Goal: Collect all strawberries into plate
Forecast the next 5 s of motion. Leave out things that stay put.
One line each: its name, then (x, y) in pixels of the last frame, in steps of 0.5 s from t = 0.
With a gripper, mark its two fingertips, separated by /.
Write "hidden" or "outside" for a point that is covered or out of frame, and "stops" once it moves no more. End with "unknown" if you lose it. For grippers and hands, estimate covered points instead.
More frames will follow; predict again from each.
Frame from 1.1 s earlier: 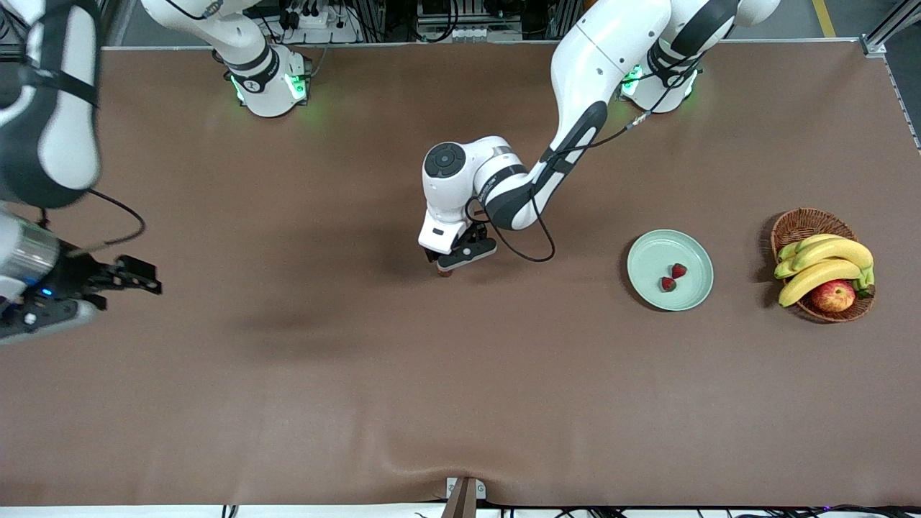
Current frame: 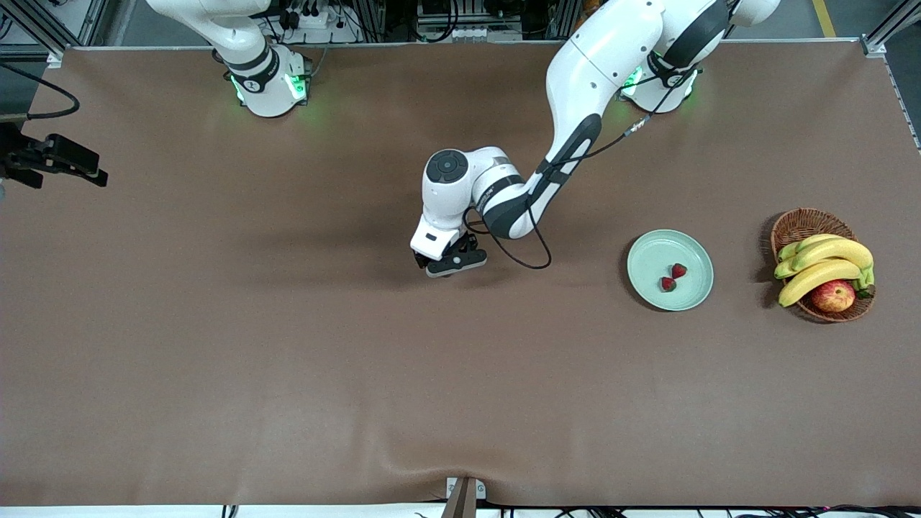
robot's left gripper: (431, 270)/(456, 264) (438, 270)/(451, 267) (464, 308)/(479, 304) (560, 310)/(576, 304) (658, 289)/(675, 285) (674, 281)/(688, 278) (667, 286)/(696, 280) (714, 270)/(765, 259) (757, 234)/(818, 222) (806, 196)/(870, 189) (798, 179)/(859, 175)
robot's right gripper: (46, 183)/(106, 181) (30, 170)/(92, 171) (25, 171)/(88, 172) (25, 172)/(88, 172) (28, 176)/(90, 176) (29, 182)/(92, 182) stops

